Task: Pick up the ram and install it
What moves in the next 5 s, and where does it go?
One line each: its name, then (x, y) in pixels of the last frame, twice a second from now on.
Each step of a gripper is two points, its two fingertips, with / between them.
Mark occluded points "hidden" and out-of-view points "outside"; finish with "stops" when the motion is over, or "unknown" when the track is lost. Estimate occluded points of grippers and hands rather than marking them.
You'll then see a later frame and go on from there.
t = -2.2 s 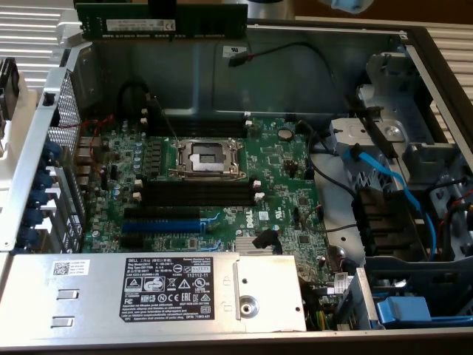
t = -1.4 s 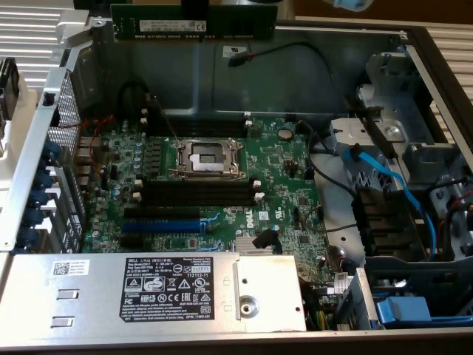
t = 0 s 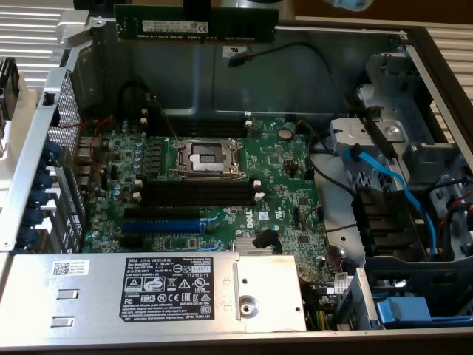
green RAM stick: (197, 24) (205, 22) (213, 20) (214, 20) (214, 20) (212, 21) (210, 21) (208, 21) (206, 21) (203, 26) (204, 36)
gripper: (194, 13)/(195, 13) (195, 11)/(196, 12) (208, 10)/(209, 11) (213, 9)/(213, 10) (212, 10)/(212, 11) (209, 10)/(209, 11) (209, 10)/(209, 11) (207, 7)/(207, 8) (203, 10)/(203, 11) (199, 15)/(199, 16) (202, 27)/(202, 28)

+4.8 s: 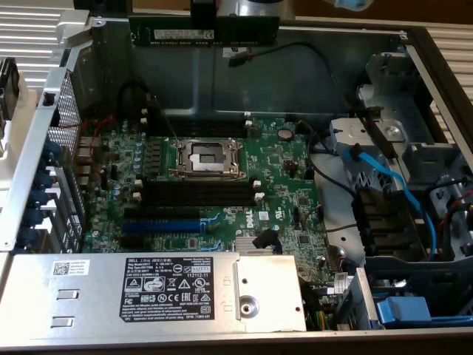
green RAM stick: (204, 32) (204, 43) (204, 51) (202, 55) (201, 59) (199, 63) (198, 67) (197, 72) (197, 77) (199, 86) (200, 94)
gripper: (201, 22)/(201, 23) (202, 34)/(202, 35) (202, 43)/(202, 44) (200, 50)/(200, 51) (199, 52)/(199, 53) (197, 54)/(197, 55) (195, 55)/(195, 56) (195, 60)/(195, 61) (196, 68)/(196, 70) (200, 78)/(200, 80) (200, 87)/(200, 88)

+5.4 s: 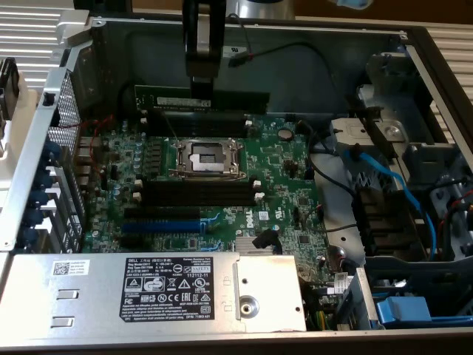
green RAM stick: (202, 101) (202, 111) (203, 120) (205, 127) (205, 133) (204, 138) (204, 144) (204, 149) stops
gripper: (200, 93)/(200, 94) (201, 104)/(201, 105) (201, 114)/(201, 116) (204, 121)/(204, 123) (204, 128)/(204, 130) (203, 135)/(203, 136) (203, 141)/(203, 143) (203, 144)/(203, 145) stops

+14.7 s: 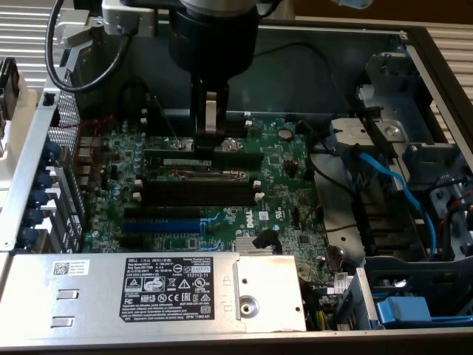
green RAM stick: (204, 160) (203, 163) (202, 167) (202, 170) (201, 173) (201, 176) (200, 179) (201, 181) stops
gripper: (203, 156)/(203, 157) (203, 160)/(203, 161) (202, 163)/(202, 165) (201, 168)/(201, 170) (201, 174)/(201, 175) (200, 174)/(200, 176) (200, 175)/(200, 176) (201, 178)/(201, 179) stops

